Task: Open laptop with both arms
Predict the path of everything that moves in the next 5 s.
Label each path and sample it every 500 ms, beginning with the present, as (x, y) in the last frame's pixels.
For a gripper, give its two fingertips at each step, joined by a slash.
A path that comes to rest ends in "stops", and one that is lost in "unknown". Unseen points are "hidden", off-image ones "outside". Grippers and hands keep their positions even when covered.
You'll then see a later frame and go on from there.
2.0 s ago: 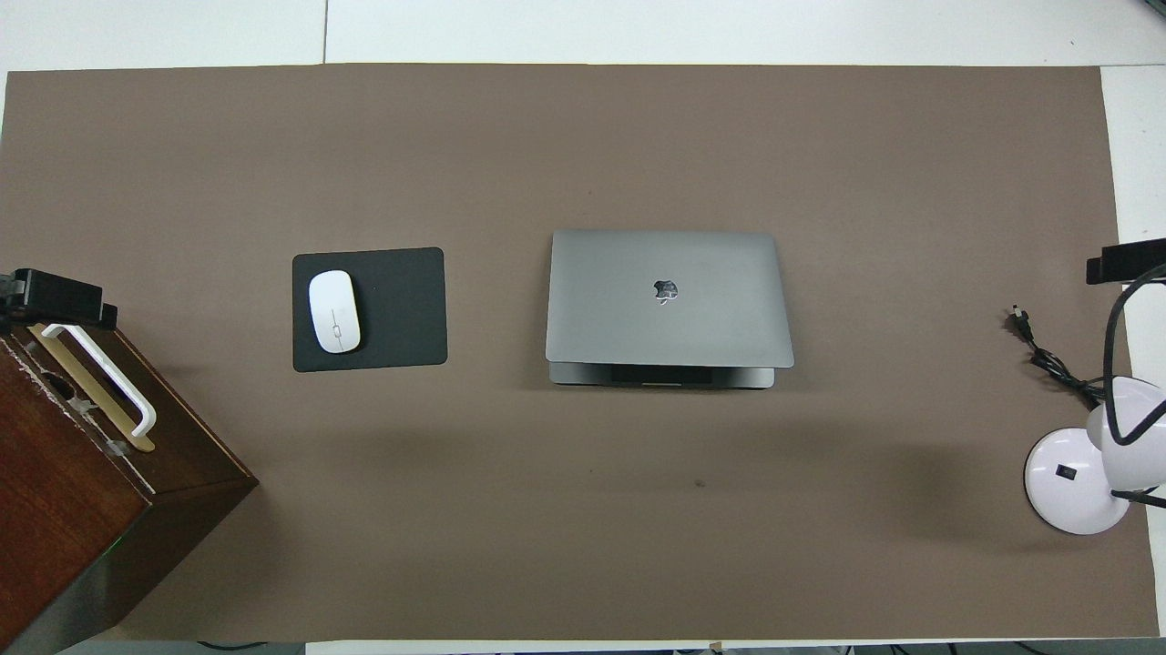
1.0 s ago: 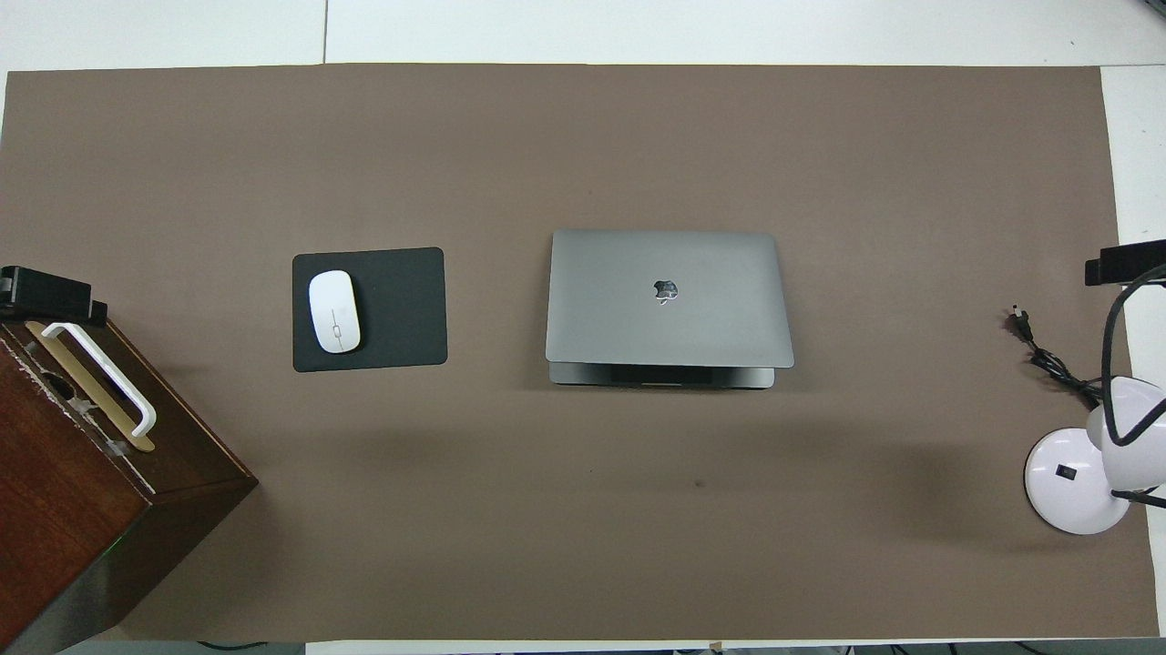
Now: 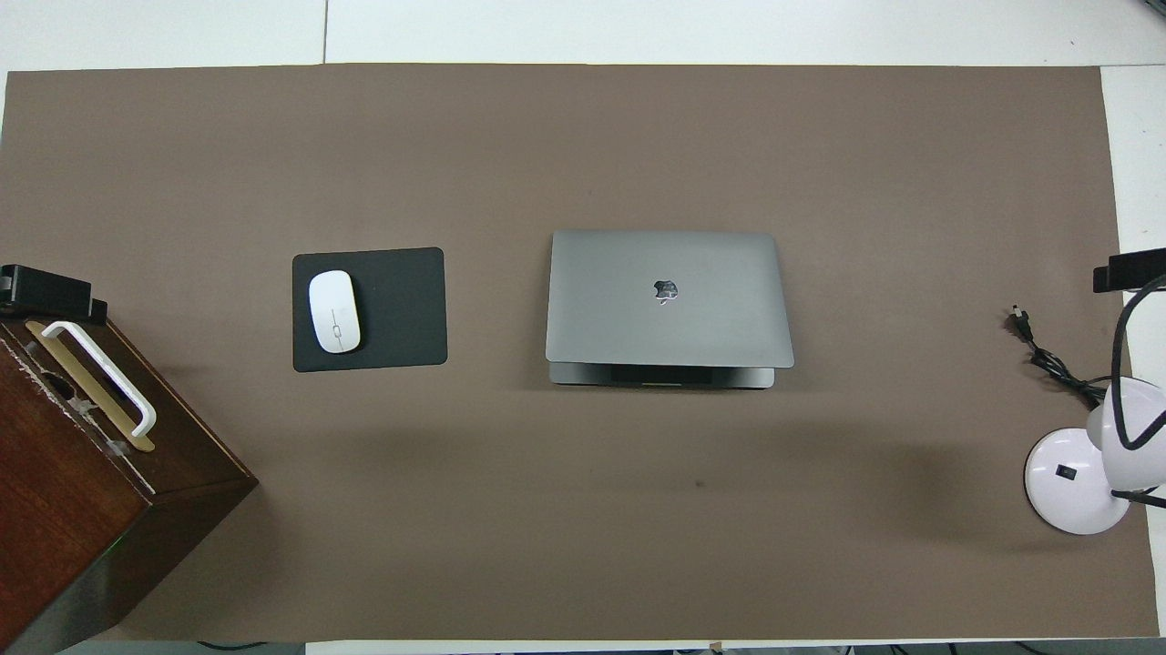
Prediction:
robot's left gripper: (94, 313)/outside (98, 308)/(1, 316) (74, 312)/(62, 314) (70, 300)/(69, 300) (144, 284)/(143, 284) (207, 305)/(206, 305) (277, 312)/(276, 312) (338, 320)/(337, 320) (404, 322)/(403, 322) (462, 337)/(462, 337) (516, 351)/(516, 350)
robot's right gripper: outside/(1105, 278) outside/(1101, 280) outside/(1074, 272) outside/(1080, 272) outside/(1082, 272) outside/(1083, 265) (1128, 287)/(1035, 277) (1048, 274)/(974, 267) (955, 270)/(903, 251) (816, 287)/(791, 246) (717, 338)/(713, 284)

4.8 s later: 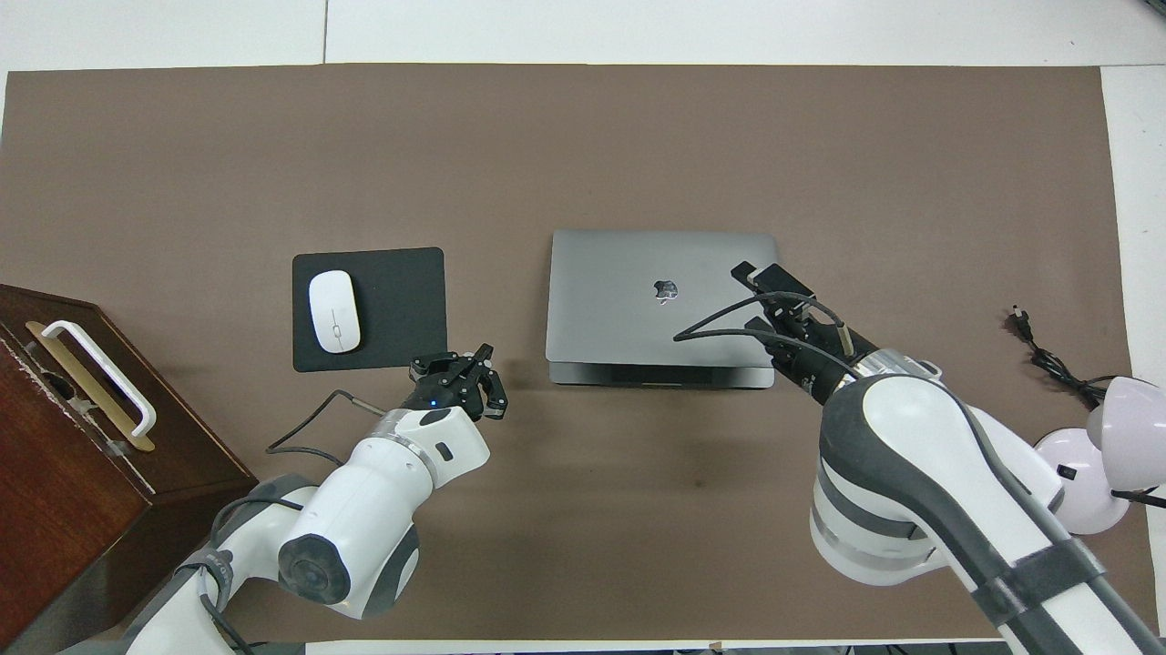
robot's left gripper: (490, 348)/(490, 348) (534, 345)/(534, 345) (554, 338)/(554, 337) stops
robot's right gripper: (746, 321)/(734, 270) (720, 340)/(716, 285) (726, 338)/(722, 284) (722, 339)/(716, 286) (699, 360)/(687, 308) (683, 382)/(669, 331) (687, 384)/(672, 333) (694, 376)/(681, 325) (704, 355)/(692, 304) (691, 331)/(679, 280) (695, 278)/(689, 223)

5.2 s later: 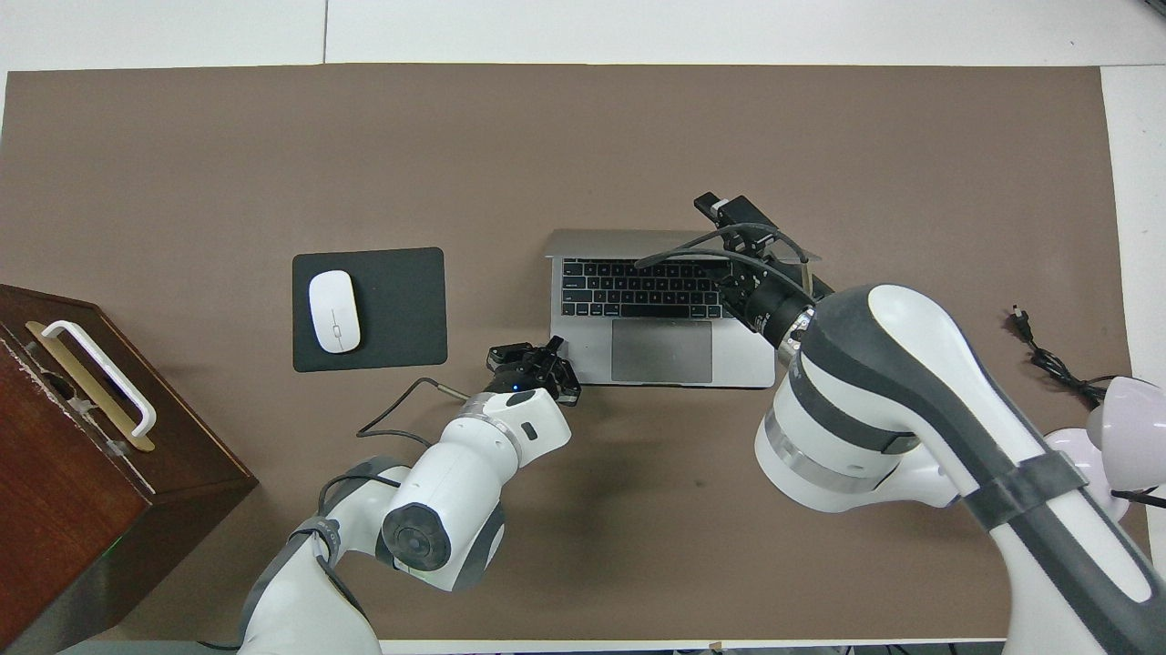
silver laptop: (669, 306) (669, 294) (669, 283) (669, 271) stops
robot's left gripper: (559, 340)/(558, 339) (559, 340)/(558, 339) (559, 340)/(558, 339) (559, 339)/(558, 339) (559, 340)/(558, 339) (559, 340)/(558, 339) (558, 339)/(558, 339) (554, 332)/(554, 332) (555, 324)/(555, 324) (539, 315)/(539, 315) (514, 285)/(513, 285)
robot's right gripper: (703, 256)/(700, 200) (736, 209)/(742, 149) (746, 186)/(754, 124) (750, 168)/(758, 104) (757, 150)/(765, 85) (622, 175)/(625, 105) (630, 58)/outside outside outside (1089, 198)/(995, 194) (1097, 279)/(999, 268)

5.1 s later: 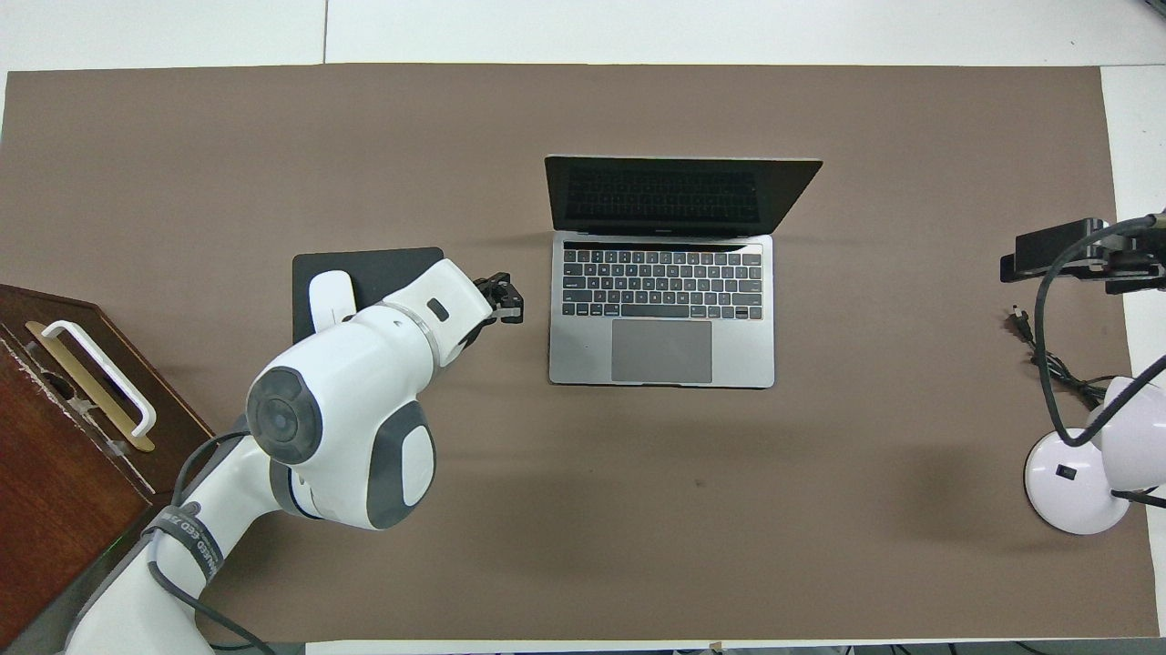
robot's left gripper: (504, 276)/(503, 276) (451, 250)/(450, 250) (385, 248)/(384, 247) (318, 248)/(307, 244) (243, 277)/(163, 249) (161, 297)/(72, 274) (102, 330)/(5, 320) (90, 326)/outside (103, 316)/(7, 316) (96, 286)/outside (96, 285)/outside
robot's right gripper: (1109, 279)/(1010, 268) (1131, 263)/(1034, 250) outside/(1062, 241) (1151, 256)/(1046, 255) (1152, 248)/(1047, 246) (1148, 246)/(1044, 244) (1143, 246)/(1039, 244) stops

